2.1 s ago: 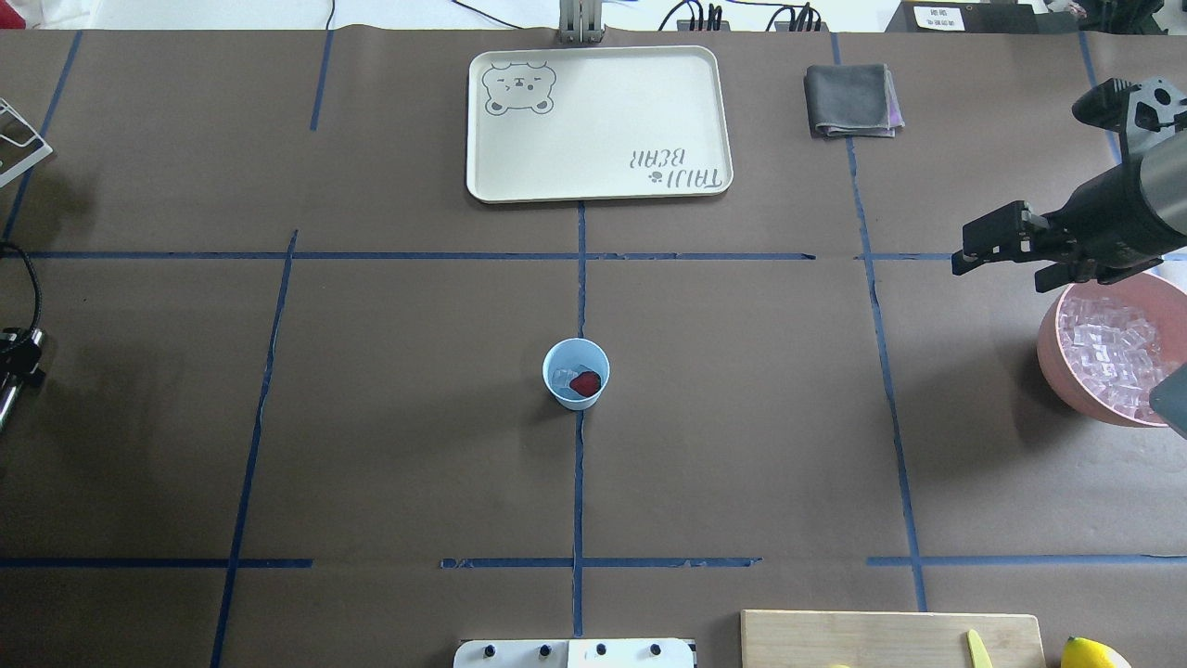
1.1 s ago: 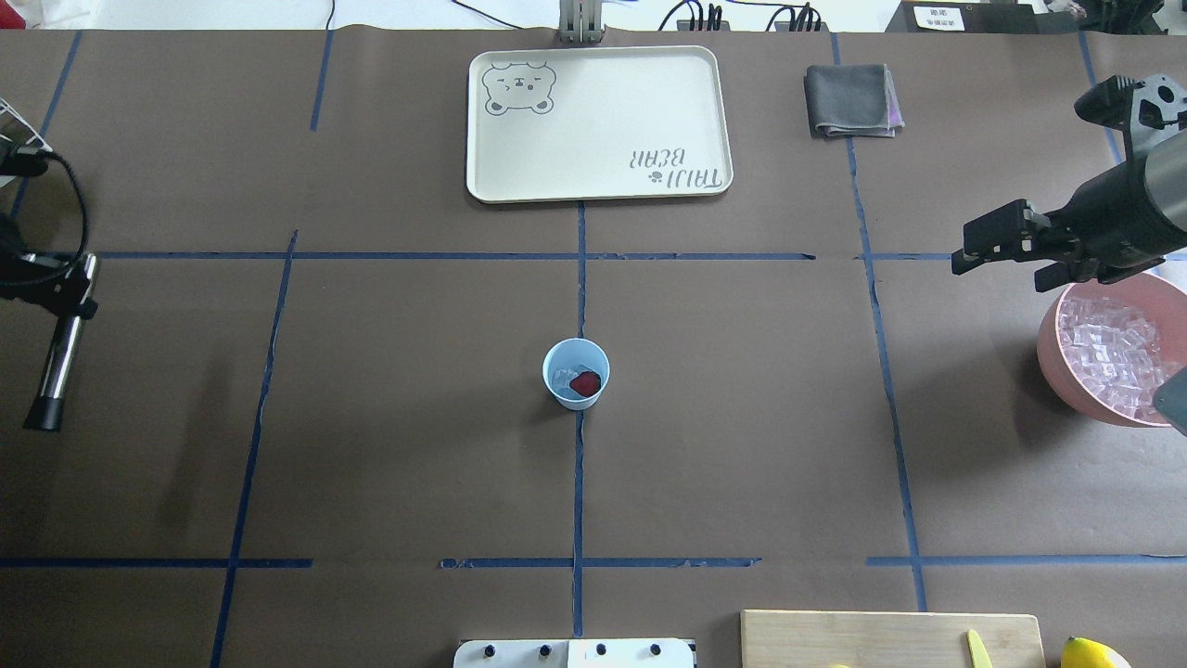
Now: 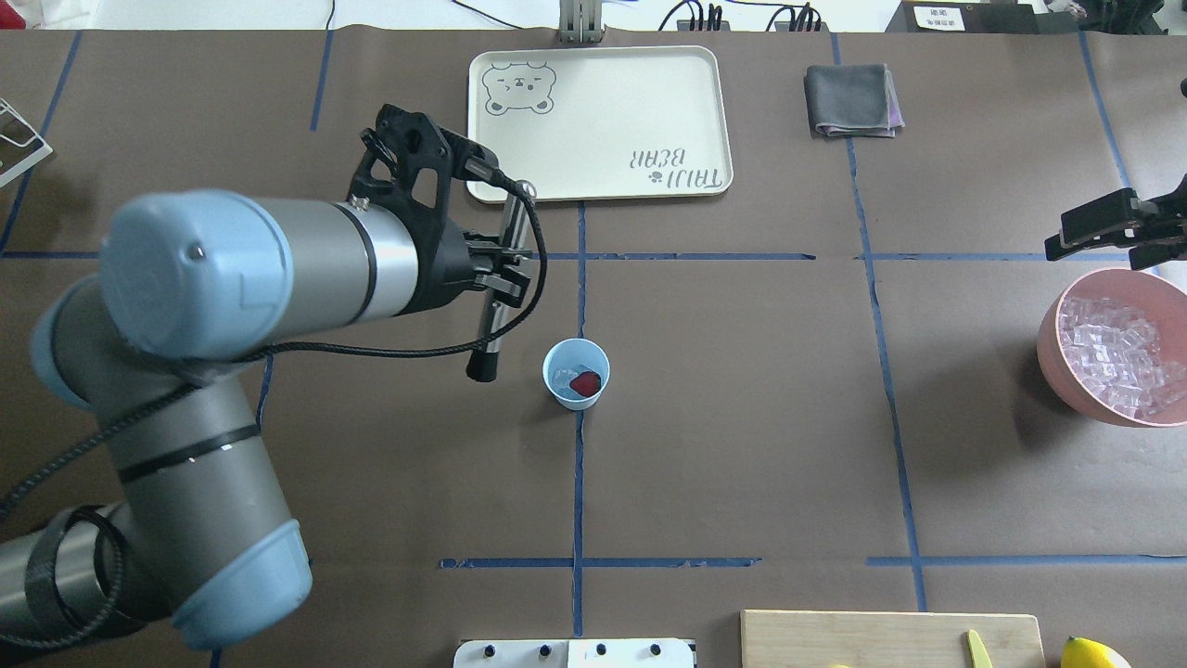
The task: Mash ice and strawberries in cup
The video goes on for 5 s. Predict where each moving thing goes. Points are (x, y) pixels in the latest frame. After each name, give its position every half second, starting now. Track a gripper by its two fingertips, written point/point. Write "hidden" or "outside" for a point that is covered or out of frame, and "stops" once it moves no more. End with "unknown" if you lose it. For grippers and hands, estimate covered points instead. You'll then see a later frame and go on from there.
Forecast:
steel muddler with black tip: (501, 282) (568, 262) (582, 302) (584, 317) (583, 328) (582, 335) (581, 335) (575, 303) (510, 260) (383, 230) (147, 270)
robot's left gripper: (501, 247)/(524, 259) (565, 223)/(589, 235) (576, 267)/(600, 280) (579, 287)/(603, 300) (578, 298)/(602, 311) (578, 308)/(600, 320) (578, 308)/(600, 320) (581, 276)/(606, 290) (519, 216)/(545, 232) (369, 183)/(392, 197) (147, 241)/(170, 251)
robot's right gripper: (1048, 250)/(1126, 259) (1064, 251)/(1142, 258) (1064, 251)/(1143, 258) (1065, 251)/(1143, 258) (1065, 252)/(1144, 258) (1066, 252)/(1144, 259) (1064, 252)/(1143, 259) (1065, 253)/(1144, 260) (1096, 252)/(1175, 257) (1156, 258)/outside outside

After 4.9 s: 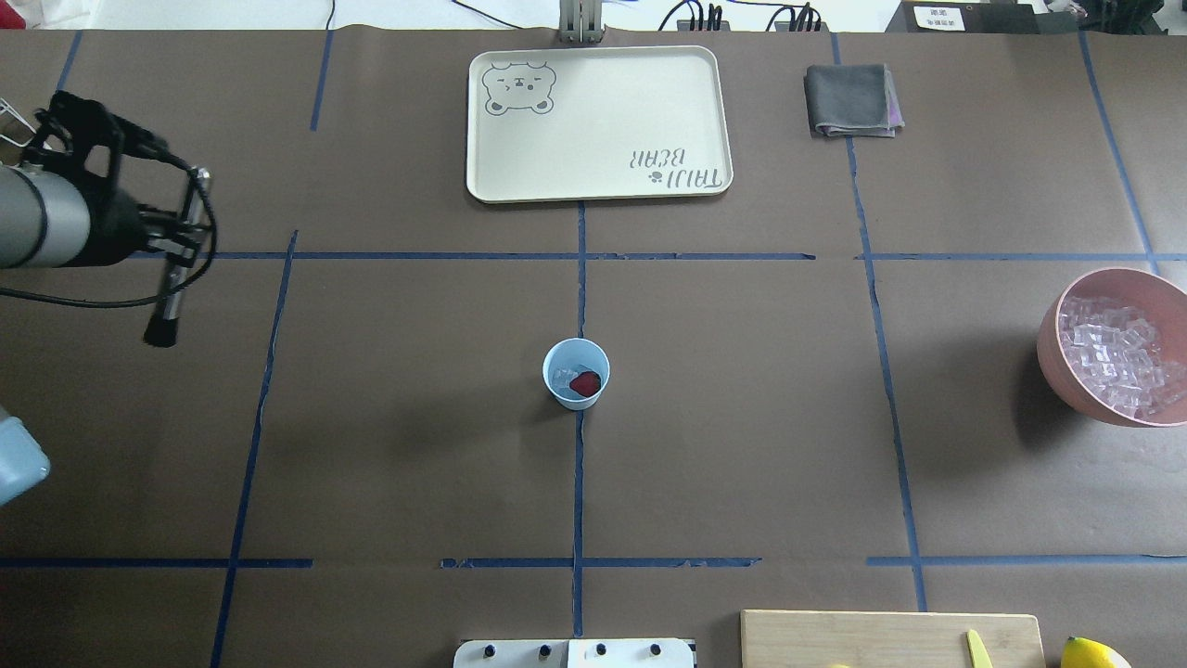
steel muddler with black tip: (180, 258) (48, 308) hidden hidden hidden (13, 401) (19, 407) (29, 407) stops
robot's left gripper: (190, 222)/(213, 232) (41, 285)/(66, 288) outside/(9, 350) outside/(4, 375) outside/(19, 367) (18, 374)/(41, 374) (29, 380)/(52, 381) (23, 377)/(64, 379) outside/(72, 368) outside outside

